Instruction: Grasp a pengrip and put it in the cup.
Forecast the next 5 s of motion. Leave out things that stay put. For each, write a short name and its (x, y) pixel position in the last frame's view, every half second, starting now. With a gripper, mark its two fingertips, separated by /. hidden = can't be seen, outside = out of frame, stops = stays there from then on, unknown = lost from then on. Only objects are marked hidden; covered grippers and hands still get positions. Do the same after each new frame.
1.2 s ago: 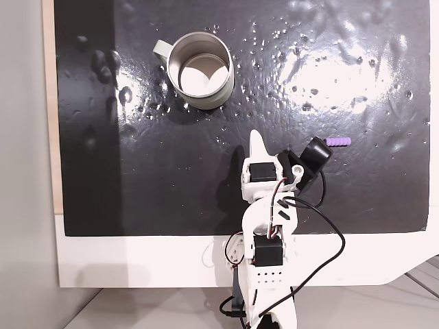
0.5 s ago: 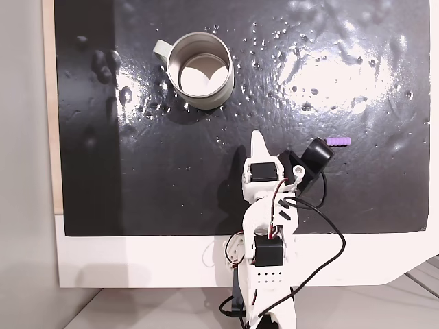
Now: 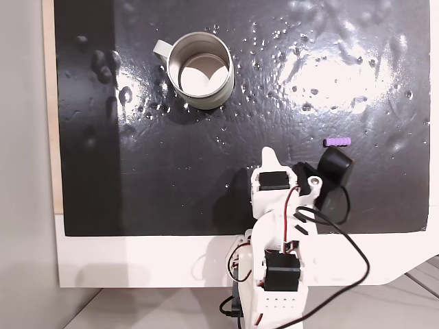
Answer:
purple pen grip: (338, 142) (338, 142) (338, 142) (338, 142) (338, 142) (336, 149) (341, 152) (341, 141) (281, 109) hidden hidden
gripper: (273, 151)/(273, 151) (318, 164)/(320, 136) (353, 166)/(355, 137) (352, 162)/(352, 136) (346, 158)/(346, 134) (338, 156)/(338, 149) (351, 154)/(352, 153) (355, 146)/(355, 144) (288, 109)/(288, 107) (228, 72)/(228, 71) (194, 68)/(193, 62)

